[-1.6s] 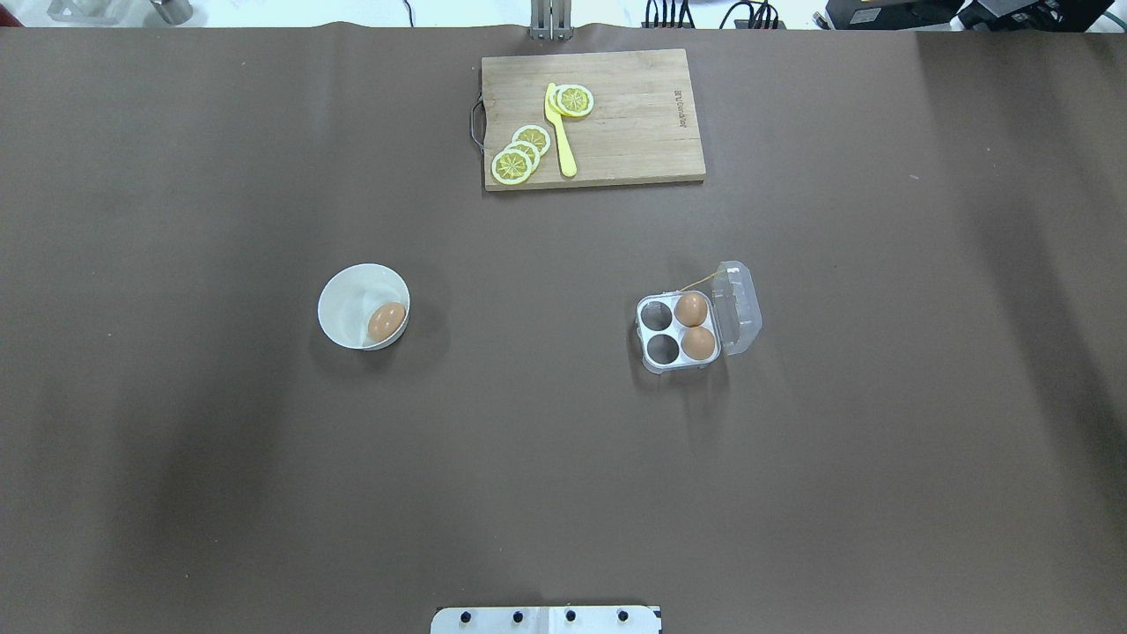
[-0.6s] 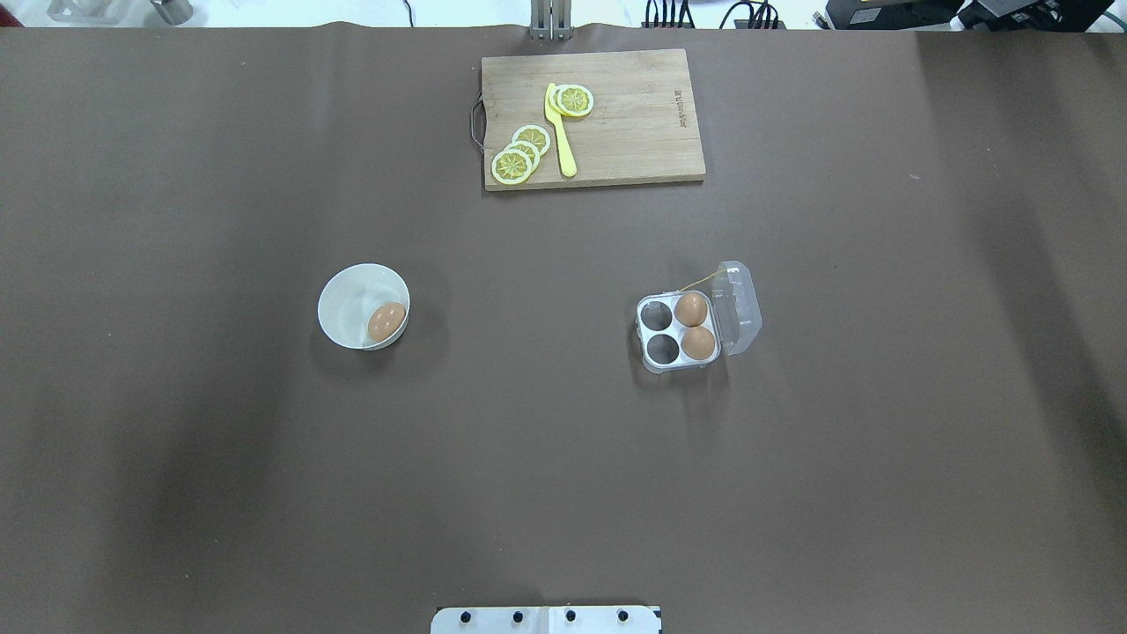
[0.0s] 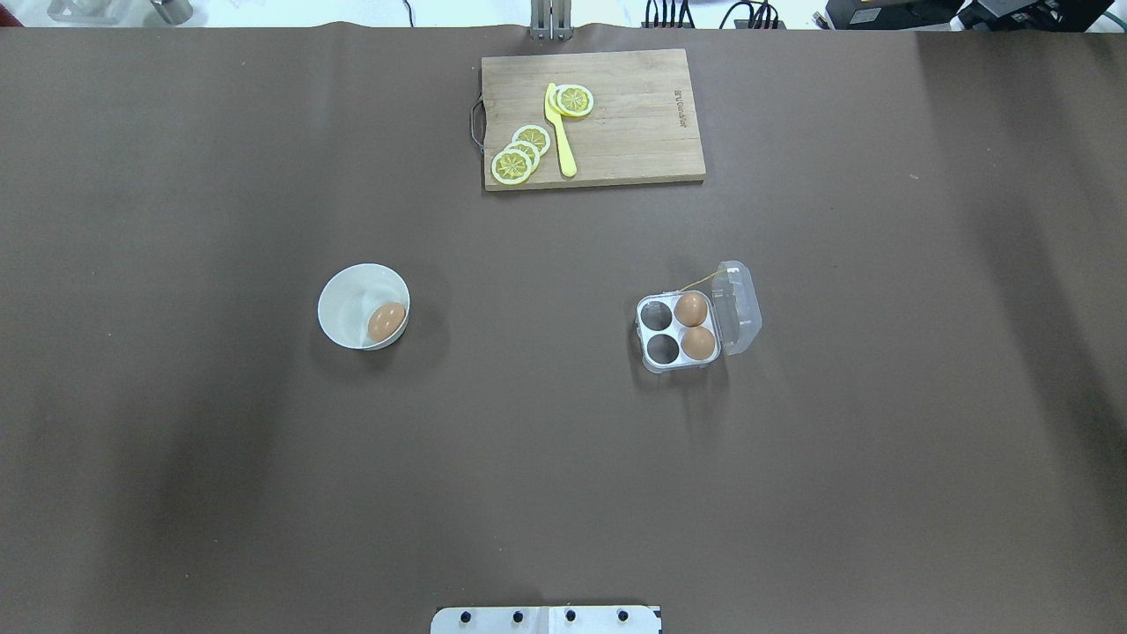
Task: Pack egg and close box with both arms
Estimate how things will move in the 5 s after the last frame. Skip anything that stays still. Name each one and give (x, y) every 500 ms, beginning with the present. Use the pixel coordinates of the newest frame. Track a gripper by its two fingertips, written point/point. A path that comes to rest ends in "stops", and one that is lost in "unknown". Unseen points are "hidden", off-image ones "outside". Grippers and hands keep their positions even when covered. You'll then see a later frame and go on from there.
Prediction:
robot's left gripper: outside outside outside outside outside (9, 121)/(82, 123) (169, 161)/(236, 154) (264, 232)/(329, 229) (307, 272)/(364, 277) (322, 289)/(375, 296) (329, 297)/(380, 306)

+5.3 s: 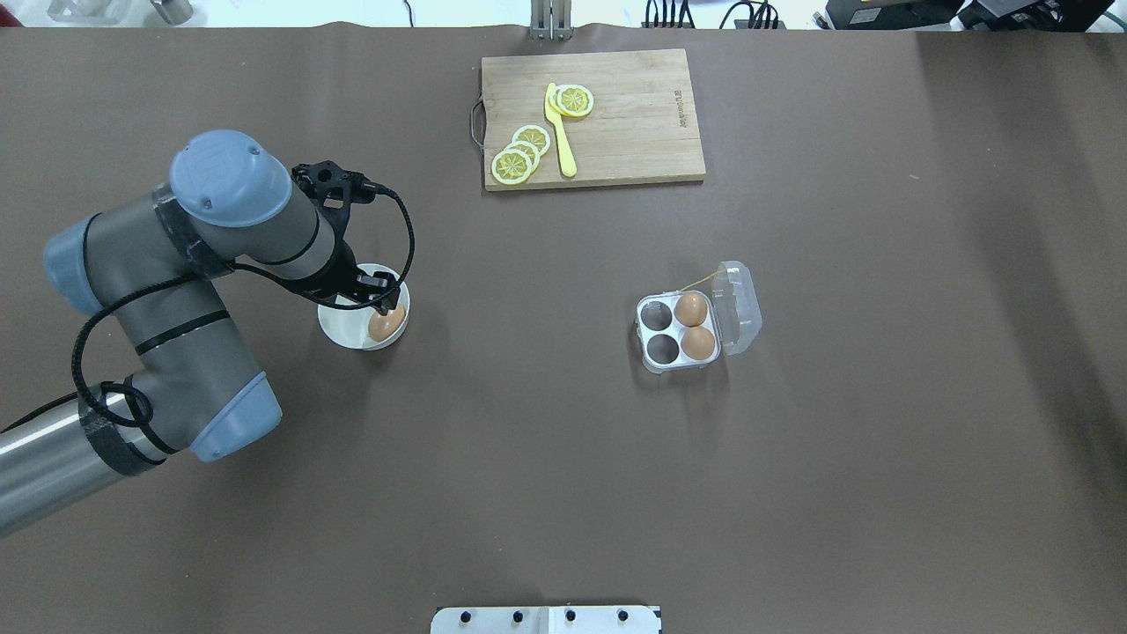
robot's left gripper: (335, 301)/(384, 310) (340, 301)/(387, 309) (345, 308)/(391, 317) (351, 320)/(397, 329) (354, 324)/(399, 333) (354, 325)/(397, 334) (354, 326)/(394, 335) (356, 327)/(391, 335) (356, 327)/(392, 335) (361, 325)/(396, 333) (359, 310)/(390, 316)

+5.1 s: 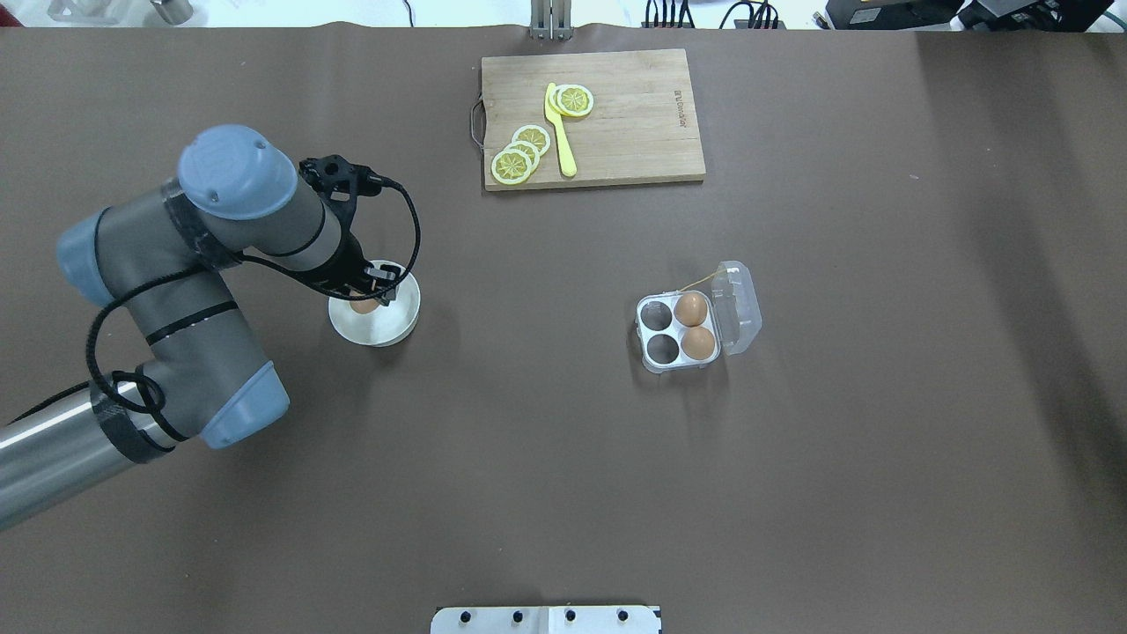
brown egg: (364, 298) (378, 262) (481, 274) (583, 286) (648, 280) (660, 276) (660, 280) (659, 286) (659, 292) hidden hidden
robot's left gripper: (354, 297)/(386, 303) (362, 251)/(396, 253) (474, 258)/(509, 257) (573, 302)/(607, 302) (642, 288)/(678, 287) (645, 283)/(679, 283) (645, 294)/(679, 294) (645, 299)/(678, 299) (643, 297)/(677, 297) (644, 291)/(678, 292) (630, 289)/(696, 289)

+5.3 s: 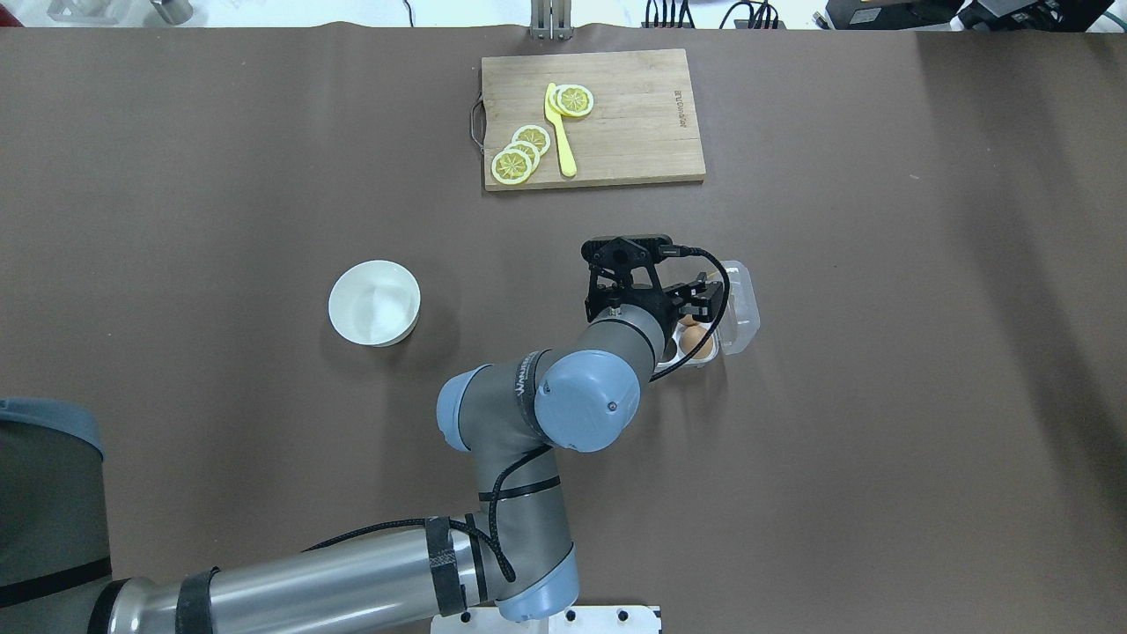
robot's left gripper: (632, 281)/(699, 280) (565, 254)/(632, 258) (418, 199)/(488, 199) (238, 145)/(306, 140) (137, 115)/(206, 109) (85, 105)/(153, 96) (67, 110)/(135, 98) (68, 103)/(136, 91) (68, 83)/(136, 71) (73, 71)/(142, 58) (69, 72)/(138, 59)
robot's right gripper: outside outside (1117, 187)/outside (1000, 212)/(1061, 225) (940, 256)/(953, 258) (845, 282)/(845, 282) (792, 288)/(792, 288) (774, 289)/(774, 289) (743, 295)/(743, 295) (700, 289)/(700, 289) (643, 304)/(643, 304)

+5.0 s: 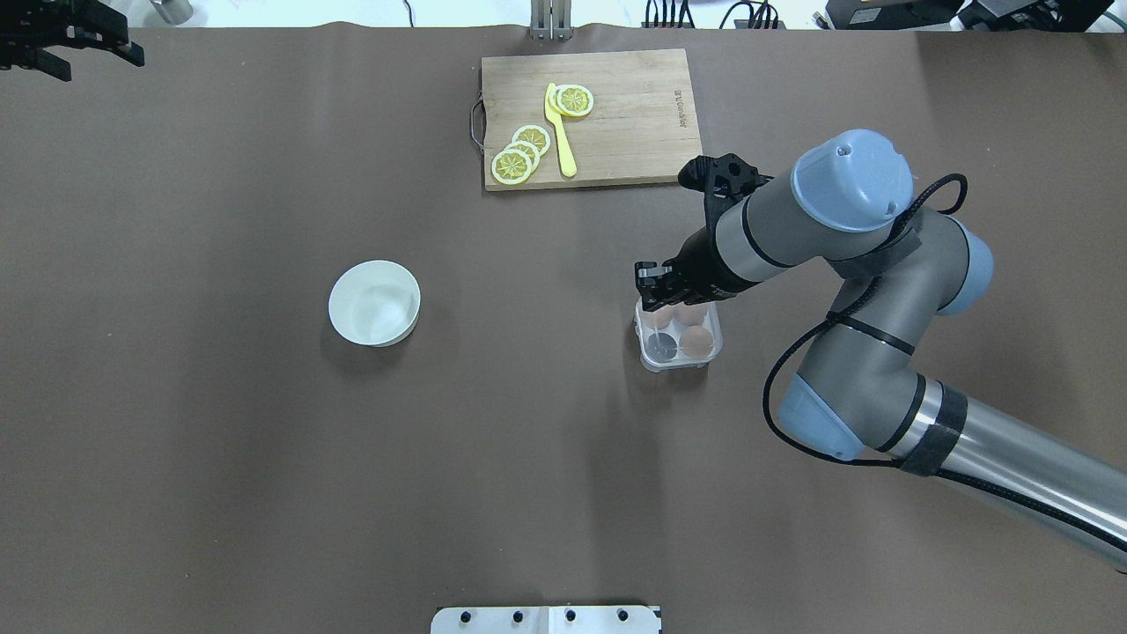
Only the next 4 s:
robot's left gripper: (69, 72)/(138, 59) (25, 62)/(96, 53) outside outside outside outside stops
robot's right gripper: (645, 304)/(645, 304) (633, 264)/(634, 264) (736, 178)/(780, 184) (993, 151)/(1064, 140) outside outside stops

